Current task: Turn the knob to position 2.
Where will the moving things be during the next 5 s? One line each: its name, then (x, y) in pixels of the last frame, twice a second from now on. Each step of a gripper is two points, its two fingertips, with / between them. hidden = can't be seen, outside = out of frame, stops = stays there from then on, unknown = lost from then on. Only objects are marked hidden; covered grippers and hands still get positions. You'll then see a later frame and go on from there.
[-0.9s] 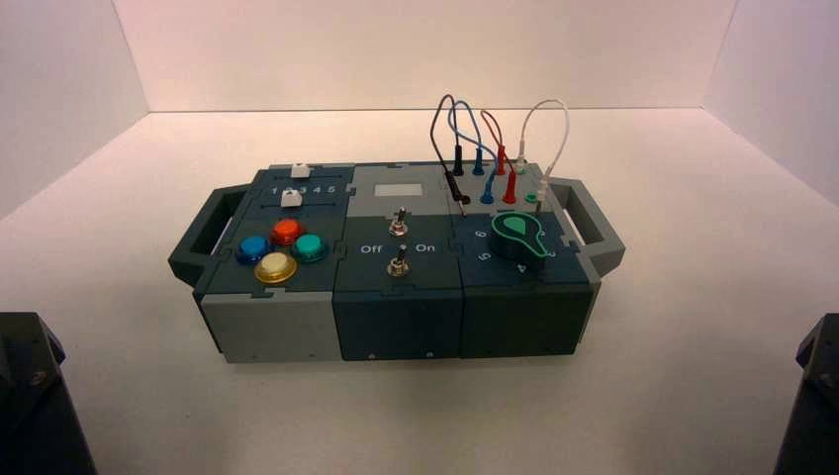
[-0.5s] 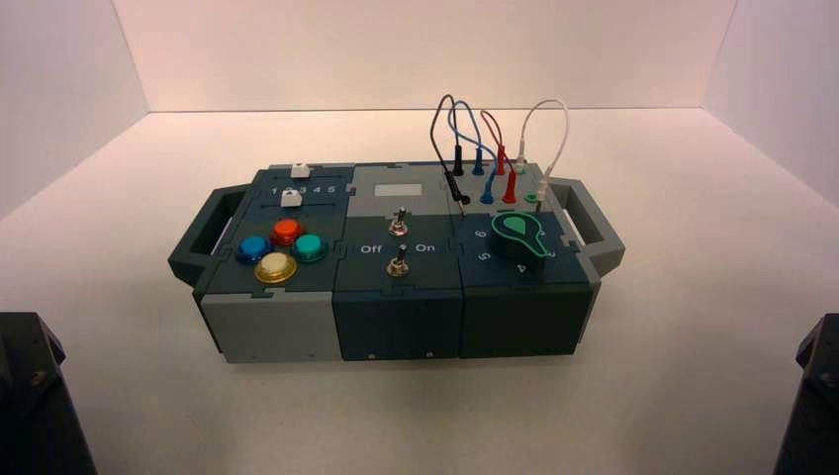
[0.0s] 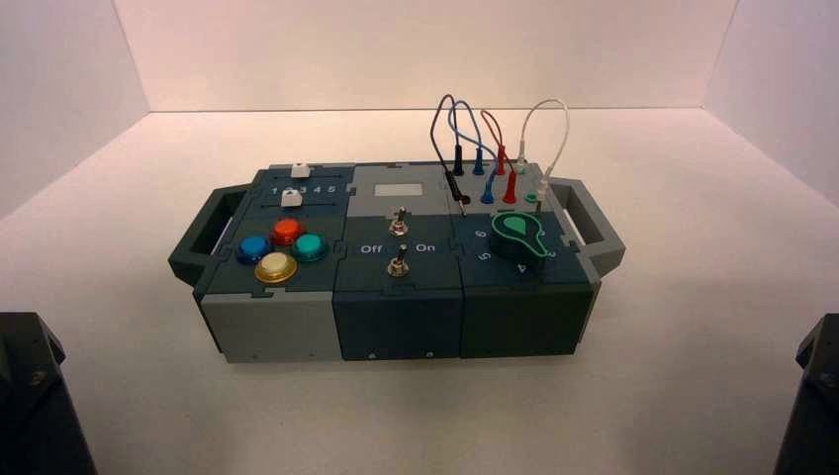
robot's left gripper: outside outside (270, 61)/(270, 61) (303, 78)/(303, 78) (301, 76)/(301, 76) (300, 76)/(300, 76) (297, 74)/(297, 74) (297, 64)/(297, 64) (295, 65)/(295, 65) (294, 60)/(294, 60) (299, 43)/(299, 43)
robot's right gripper: outside (690, 34)/(691, 35) (621, 113)/(621, 113) (578, 218)/(578, 218) (535, 235)/(536, 235) (531, 251)/(531, 251) (527, 261)/(528, 261) (528, 261)/(528, 261) (545, 255)/(546, 255) (571, 248)/(571, 248) (579, 242)/(579, 242)

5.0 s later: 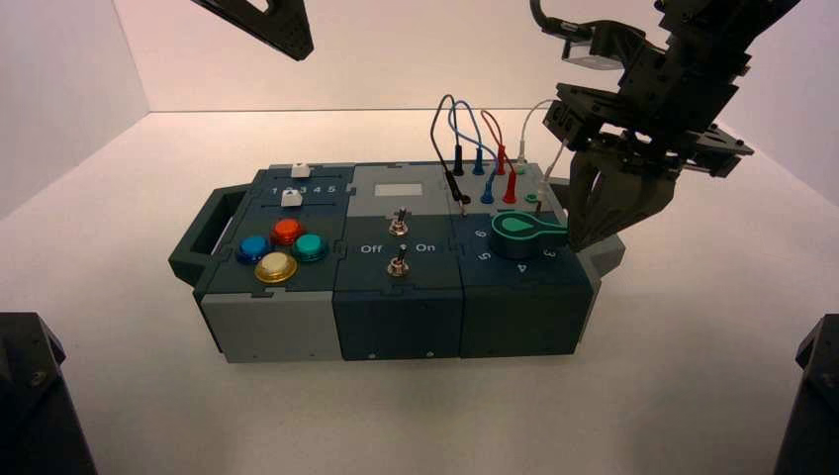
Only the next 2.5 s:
robot's right gripper: (579, 242)/(579, 242) (569, 229)/(569, 229) (561, 226)/(561, 226) (556, 223)/(557, 223) (559, 223)/(559, 223) (574, 201)/(575, 201)

